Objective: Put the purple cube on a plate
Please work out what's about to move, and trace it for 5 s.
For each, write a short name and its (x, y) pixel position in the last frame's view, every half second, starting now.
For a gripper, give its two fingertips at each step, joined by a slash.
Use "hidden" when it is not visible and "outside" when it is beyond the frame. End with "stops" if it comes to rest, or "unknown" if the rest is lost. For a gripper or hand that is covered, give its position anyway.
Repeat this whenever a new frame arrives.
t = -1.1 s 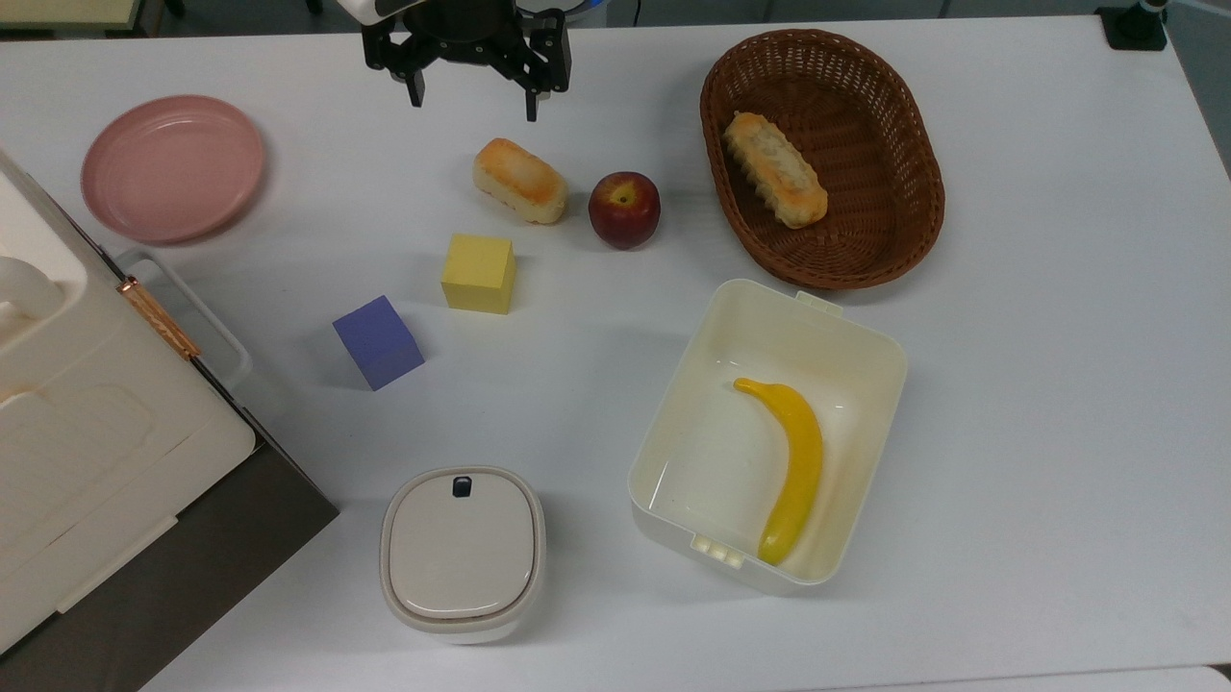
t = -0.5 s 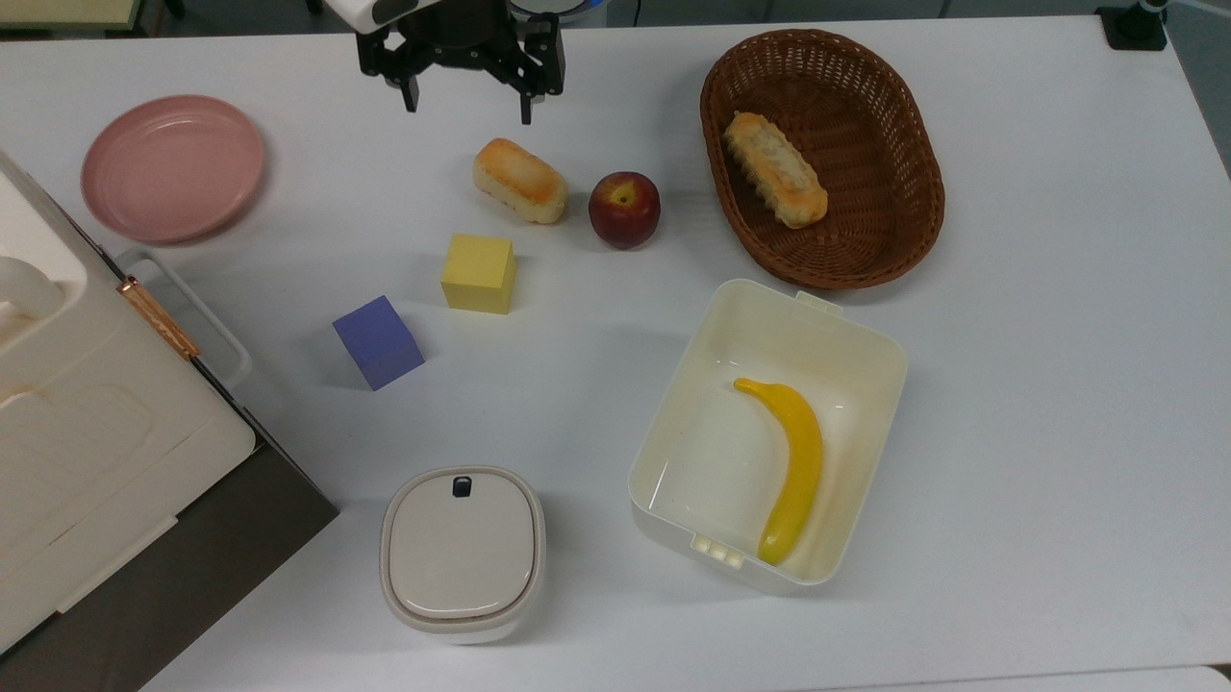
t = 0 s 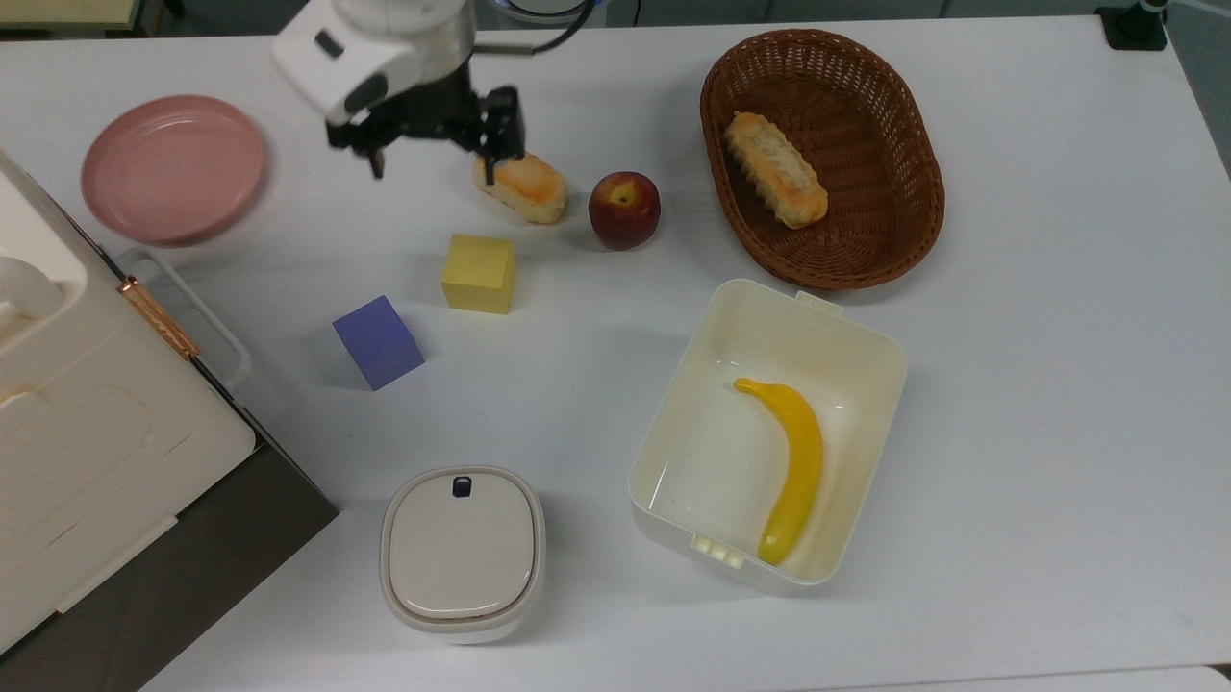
purple cube: (379, 342) (379, 342) (379, 342) (379, 342) (385, 333) (359, 287) (256, 231) (185, 164) (161, 128) (150, 127) (148, 155)
gripper: (381, 170)/(483, 175) (342, 273)/(436, 265) (343, 329)/(432, 313) (340, 348)/(426, 332) (356, 351)/(415, 343) (330, 299)/(387, 299) (228, 238)/(288, 244) (155, 160)/(215, 163) (133, 132)/(189, 137) (121, 141)/(185, 149) (100, 154)/(188, 165)

